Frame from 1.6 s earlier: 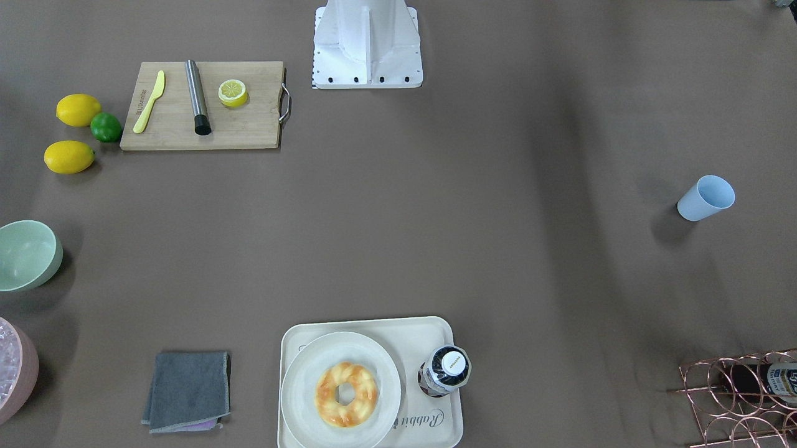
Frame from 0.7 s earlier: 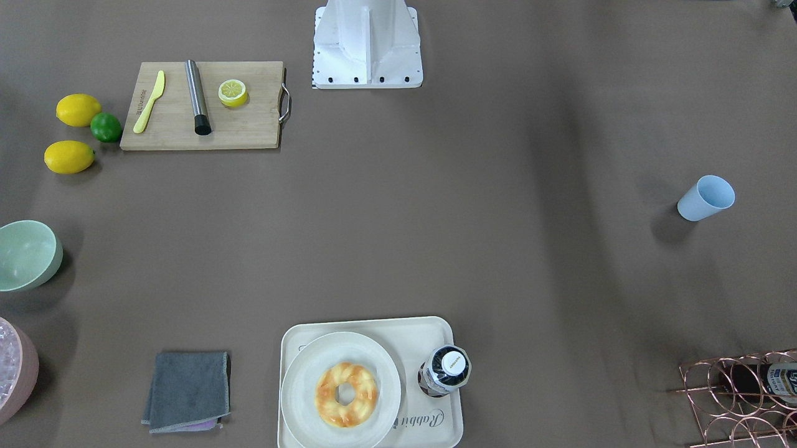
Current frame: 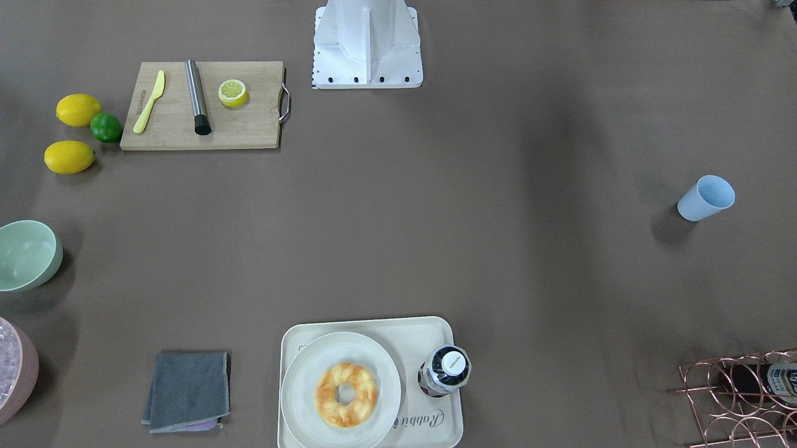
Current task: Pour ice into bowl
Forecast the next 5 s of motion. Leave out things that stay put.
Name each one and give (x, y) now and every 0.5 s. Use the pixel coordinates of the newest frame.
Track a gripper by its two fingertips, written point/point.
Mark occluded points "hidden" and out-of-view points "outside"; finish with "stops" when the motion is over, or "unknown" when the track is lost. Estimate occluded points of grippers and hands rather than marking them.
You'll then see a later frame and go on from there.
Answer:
mint green bowl: (25, 256) (25, 256) (25, 256) (25, 256) (25, 256) (25, 256) (25, 256) (25, 257) (26, 262) (46, 255) (66, 247)
robot's left gripper: outside outside outside outside/(785, 208) (784, 163)/(766, 204) (735, 168)/(721, 211) (706, 169)/(698, 210) (695, 167)/(691, 207) (690, 176)/(688, 216) (693, 176)/(693, 215) (700, 170)/(703, 210)
robot's right gripper: outside outside outside outside outside outside (3, 283)/outside (7, 278)/outside (1, 276)/outside (8, 274)/(5, 275) (21, 254)/(18, 254)

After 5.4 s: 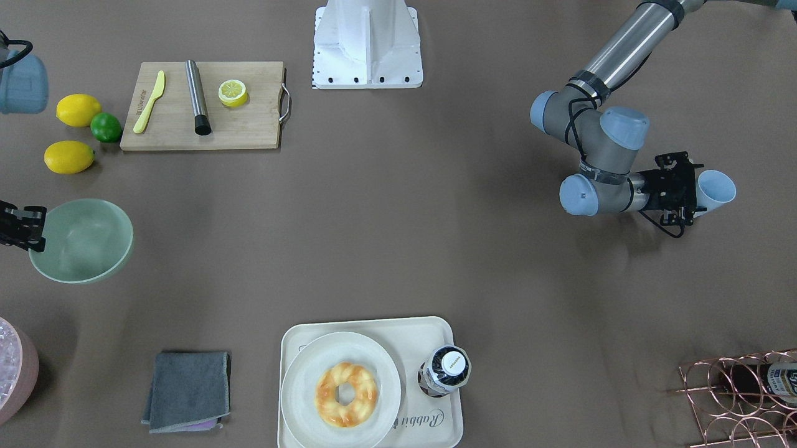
mint green bowl: (81, 241) (193, 233) (284, 223) (363, 213) (443, 202) (453, 202) stops
light blue cup: (707, 194) (708, 193) (709, 193) (709, 193) (709, 193) (709, 192) (707, 193) (703, 195) (700, 198) (675, 197) (620, 191)
robot's left gripper: (701, 167)/(703, 207) (697, 171)/(700, 210) (692, 184)/(698, 223) (690, 183)/(697, 220) (691, 180)/(698, 217) (702, 176)/(710, 213) (710, 174)/(718, 207) (708, 178)/(716, 207) (702, 187)/(707, 218) (679, 189)/(681, 222) (620, 191)/(617, 224)
robot's right gripper: (52, 252)/(49, 253) (154, 245)/(150, 245) (269, 228)/(266, 228) (354, 215)/(351, 215) (410, 202)/(408, 202) (431, 205)/(429, 205) (429, 208)/(427, 209) (430, 213)/(417, 214) (419, 224)/(374, 228) (264, 272)/(206, 286) (48, 292)/outside

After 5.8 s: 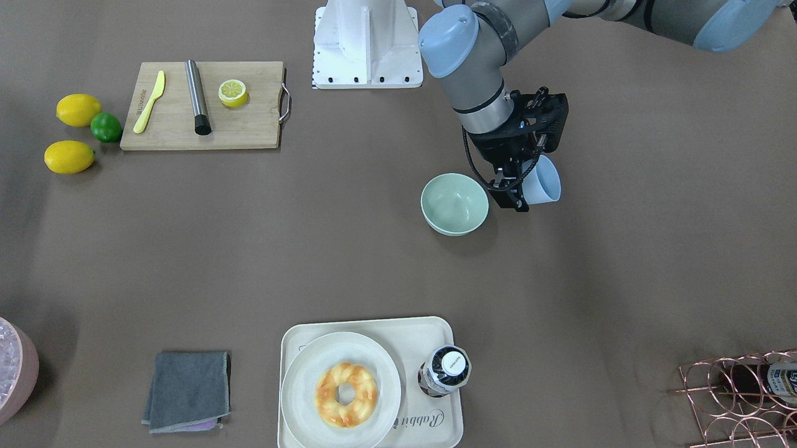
light blue cup: (537, 182) (488, 174) (454, 183) (440, 184) (428, 184) (421, 185) (435, 190) (439, 192) (441, 193) (439, 194) (487, 192)
robot's left gripper: (533, 180)/(524, 210) (488, 174)/(476, 201) (460, 183)/(447, 208) (436, 185)/(424, 209) (424, 183)/(414, 206) (422, 183)/(414, 206) (430, 187)/(427, 210) (437, 189)/(439, 211) (432, 190)/(437, 212) (426, 194)/(436, 215) (431, 197)/(443, 216)

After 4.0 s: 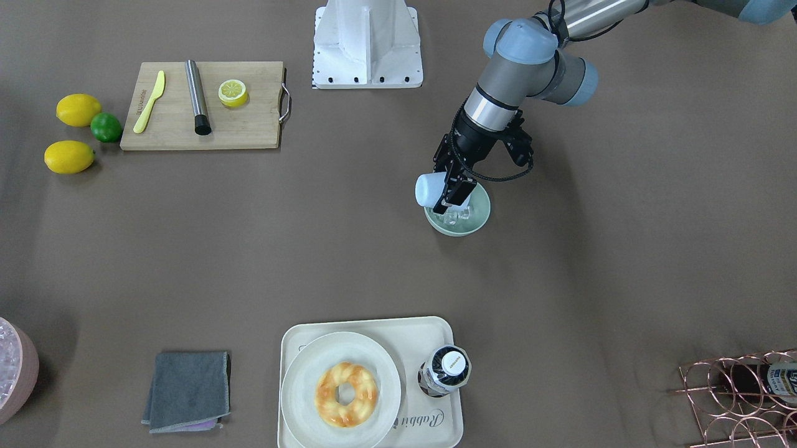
light blue cup: (441, 193) (439, 194) (489, 191) (544, 188) (599, 185) (691, 150) (763, 146) (756, 160) (733, 176) (726, 182) (726, 183)
robot's left gripper: (431, 190)/(437, 212) (426, 194)/(436, 215) (432, 197)/(445, 216) (506, 202)/(517, 224) (590, 181)/(602, 208) (681, 142)/(695, 171) (768, 128)/(783, 155) (771, 155)/(784, 182) (734, 171)/(738, 198) (720, 175)/(721, 202) (708, 172)/(709, 207)

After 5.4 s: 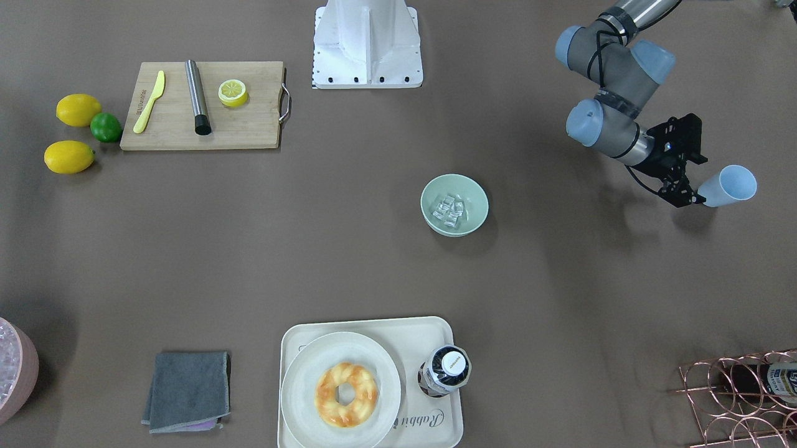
robot's left gripper: (705, 163)/(703, 200) (698, 159)/(690, 198) (750, 155)/(735, 200) outside/(784, 212) outside outside outside outside outside stops
robot's right gripper: outside outside outside outside outside outside outside outside outside (21, 258)/outside (212, 258)/(160, 248)

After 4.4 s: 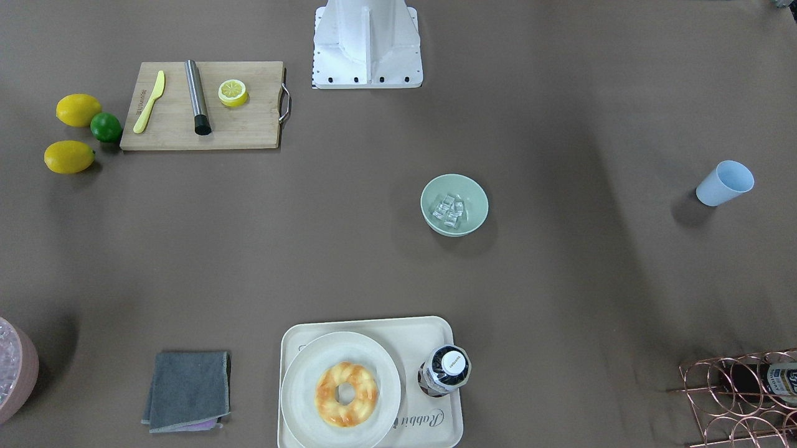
mint green bowl: (455, 205) (455, 205) (455, 205) (455, 205) (455, 205) (456, 208) (457, 212) (456, 216) (375, 233) (293, 251) (180, 247)
clear ice cubes: (450, 210) (450, 210) (450, 210) (450, 210) (450, 210) (451, 213) (452, 216) (451, 220) (374, 237) (298, 254) hidden
robot's right gripper: outside (183, 262)/(130, 253) (340, 235)/(290, 227) (424, 217)/(377, 214) (453, 206)/(410, 208) (442, 211)/(423, 212) (430, 217)/(419, 218) (429, 220)/(427, 220) (400, 239)/(397, 239) (274, 267)/(271, 268) (110, 271)/(107, 272)

